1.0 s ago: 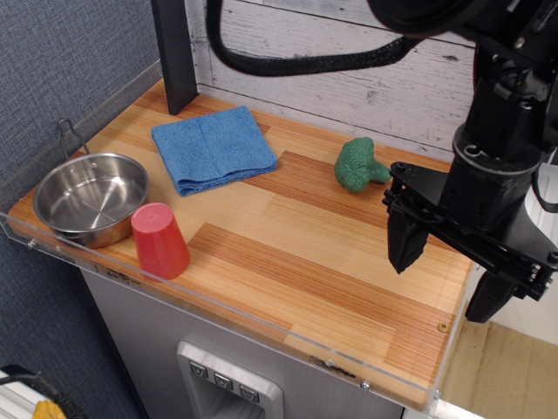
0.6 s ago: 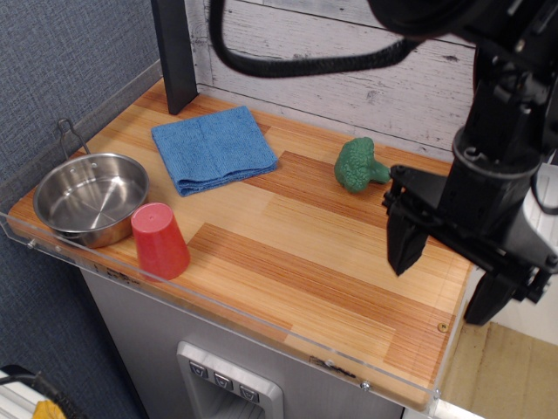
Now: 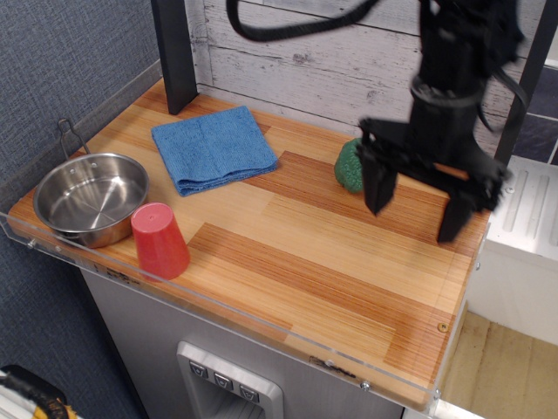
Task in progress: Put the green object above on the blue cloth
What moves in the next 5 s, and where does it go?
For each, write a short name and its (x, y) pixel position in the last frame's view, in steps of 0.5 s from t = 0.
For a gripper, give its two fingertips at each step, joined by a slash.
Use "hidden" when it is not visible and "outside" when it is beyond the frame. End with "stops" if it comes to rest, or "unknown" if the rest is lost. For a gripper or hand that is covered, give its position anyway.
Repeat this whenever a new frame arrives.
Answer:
green toy broccoli: (360, 166) (360, 166) (360, 166) (360, 166) (358, 161) (352, 154) (334, 139) (291, 128) (226, 107) (203, 119) (193, 136)
black robot gripper: (375, 213)/(445, 242) (363, 166)/(429, 186) (342, 141)/(403, 156) (337, 157)/(394, 172) (331, 164)/(384, 178) (322, 165)/(372, 177) (303, 151)/(355, 162) (261, 141)/(314, 150) (197, 121)/(251, 125) (176, 135)/(226, 137) (166, 151)/(216, 153)

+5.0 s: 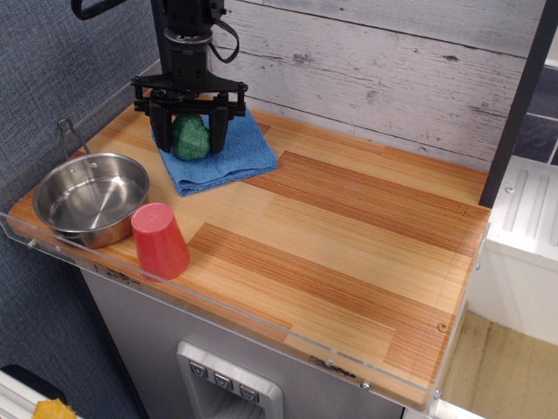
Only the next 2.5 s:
black robot gripper: (166, 151)/(216, 153) (161, 151)/(217, 151) (170, 115)/(233, 120) (234, 122)/(301, 134) (264, 159)/(334, 176) (260, 196)/(340, 220)

